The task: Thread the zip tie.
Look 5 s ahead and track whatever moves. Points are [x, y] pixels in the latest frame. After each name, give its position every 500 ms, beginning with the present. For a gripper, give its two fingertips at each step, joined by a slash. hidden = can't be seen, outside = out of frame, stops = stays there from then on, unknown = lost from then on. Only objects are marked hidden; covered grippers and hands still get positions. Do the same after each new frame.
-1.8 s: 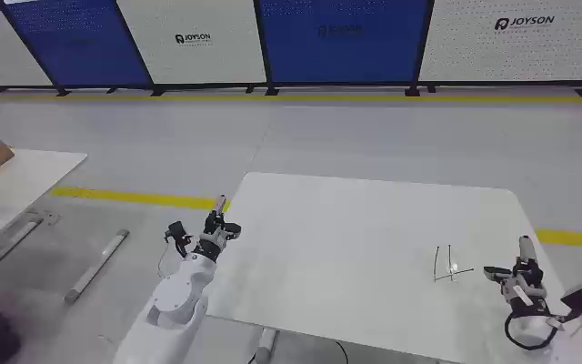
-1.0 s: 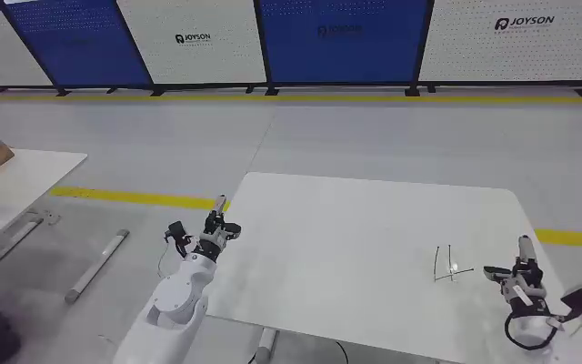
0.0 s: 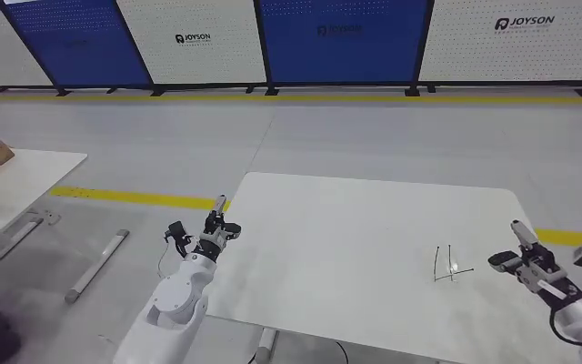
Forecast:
robot's right gripper: [516, 221]/[494, 254] [487, 227]/[487, 260] [482, 224]/[473, 259] [508, 229]/[489, 264] [490, 228]/[483, 273] [489, 227]/[482, 272] [490, 247]/[488, 275] [487, 253]/[487, 275] [473, 257]/[483, 280] [472, 248]/[483, 274] [465, 250]/[483, 273]

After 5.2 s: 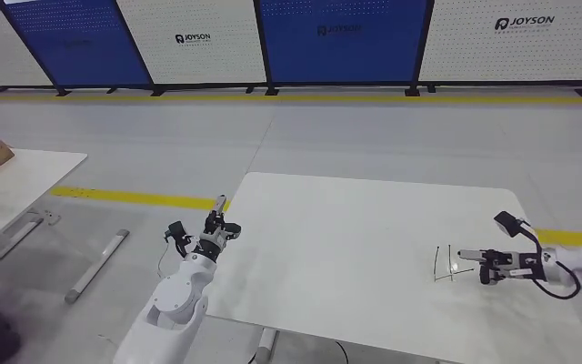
black zip tie: [454, 274] [454, 274] [454, 274] [454, 274] [454, 274] [454, 274] [454, 274] [457, 269] [462, 264] [435, 259] [407, 255]
robot's left gripper: [234, 225]/[222, 194] [234, 225]/[222, 194] [234, 225]/[222, 194] [234, 225]/[222, 194] [234, 225]/[222, 194] [234, 225]/[222, 194] [234, 225]/[222, 194] [234, 225]/[222, 194] [234, 225]/[222, 194] [252, 225]/[239, 194] [258, 231]/[247, 199]
robot's right gripper: [459, 253]/[479, 275] [454, 256]/[475, 276] [465, 259]/[481, 279] [461, 263]/[474, 280] [460, 262]/[470, 277] [460, 264]/[467, 273] [463, 268]/[463, 268] [467, 254]/[467, 254] [472, 257]/[472, 257] [423, 245]/[423, 245] [418, 248]/[418, 248]

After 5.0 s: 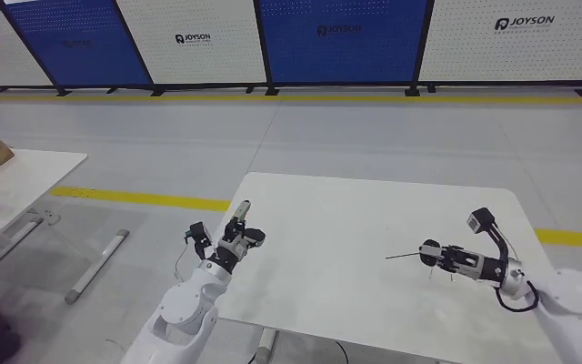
black zip tie: [407, 255] [382, 249] [374, 249] [359, 252] [348, 249] [348, 249] [348, 249] [348, 249] [348, 250] [346, 250] [329, 248]
robot's left gripper: [258, 231]/[247, 199] [300, 259]/[309, 238] [308, 265]/[318, 243] [325, 273]/[325, 243] [341, 269]/[339, 235] [345, 268]/[342, 234] [345, 263]/[342, 229] [347, 252]/[347, 234] [351, 246]/[351, 245] [347, 244]/[347, 244] [327, 241]/[327, 241]
robot's right gripper: [418, 248]/[418, 248] [392, 243]/[392, 243] [388, 243]/[387, 243] [370, 246]/[370, 246] [358, 244]/[358, 244] [358, 244]/[358, 244] [358, 244]/[358, 244] [358, 244]/[358, 244] [358, 244]/[358, 244] [364, 241]/[361, 250] [391, 238]/[379, 252]

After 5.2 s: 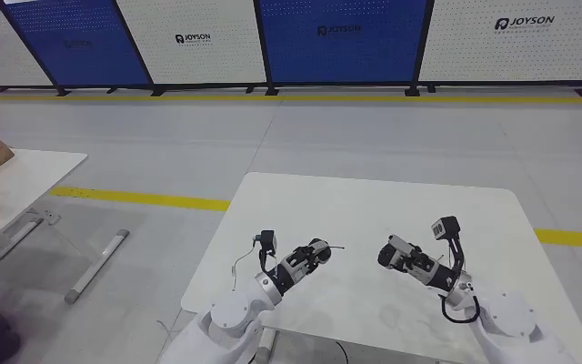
black zip tie: [322, 247] [309, 235] [310, 239] [324, 245] [326, 238] [319, 242] [329, 245] [333, 255] [336, 262] [339, 267] [342, 270]
robot's left gripper: [327, 241]/[327, 241] [306, 221]/[306, 221] [322, 235]/[322, 235] [330, 248]/[330, 248] [330, 230]/[330, 230] [321, 235]/[321, 235] [334, 238]/[334, 237] [337, 251]/[337, 251] [332, 259]/[332, 259] [347, 263]/[347, 263] [347, 263]/[347, 263]
robot's right gripper: [391, 238]/[379, 252] [391, 238]/[379, 252] [391, 238]/[379, 252] [391, 238]/[379, 252] [391, 238]/[379, 252] [391, 238]/[379, 252] [391, 238]/[379, 252] [391, 238]/[379, 252] [391, 238]/[379, 252] [391, 238]/[379, 252] [390, 239]/[402, 250]

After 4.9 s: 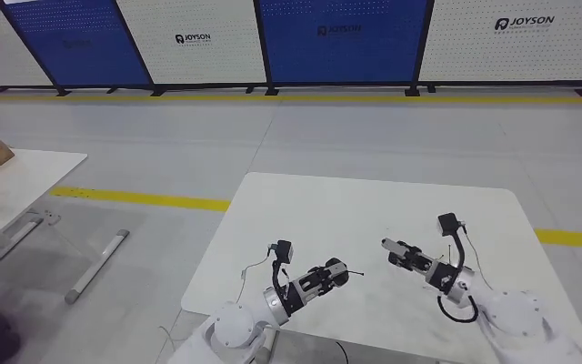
robot's right gripper: [384, 241]/[390, 250] [400, 236]/[422, 250] [416, 240]/[449, 257] [425, 251]/[464, 272] [434, 244]/[476, 267] [414, 244]/[459, 259] [416, 247]/[464, 262] [411, 246]/[459, 258] [423, 253]/[455, 262] [423, 256]/[449, 264] [426, 259]/[447, 265]

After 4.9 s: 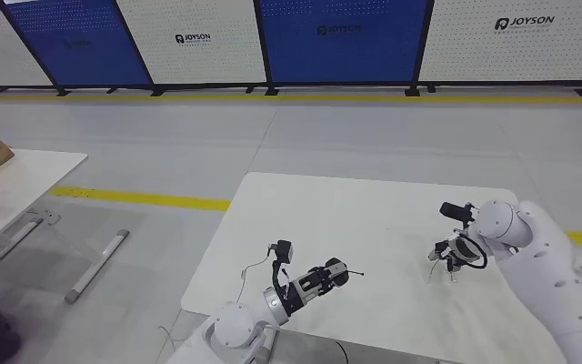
robot's right gripper: [426, 257]/[447, 265] [428, 260]/[445, 266] [426, 261]/[441, 266] [426, 262]/[438, 267] [433, 264]/[433, 264] [432, 261]/[432, 262] [443, 257]/[443, 257] [441, 261]/[442, 261] [418, 254]/[455, 263] [414, 255]/[461, 260] [410, 261]/[455, 259]

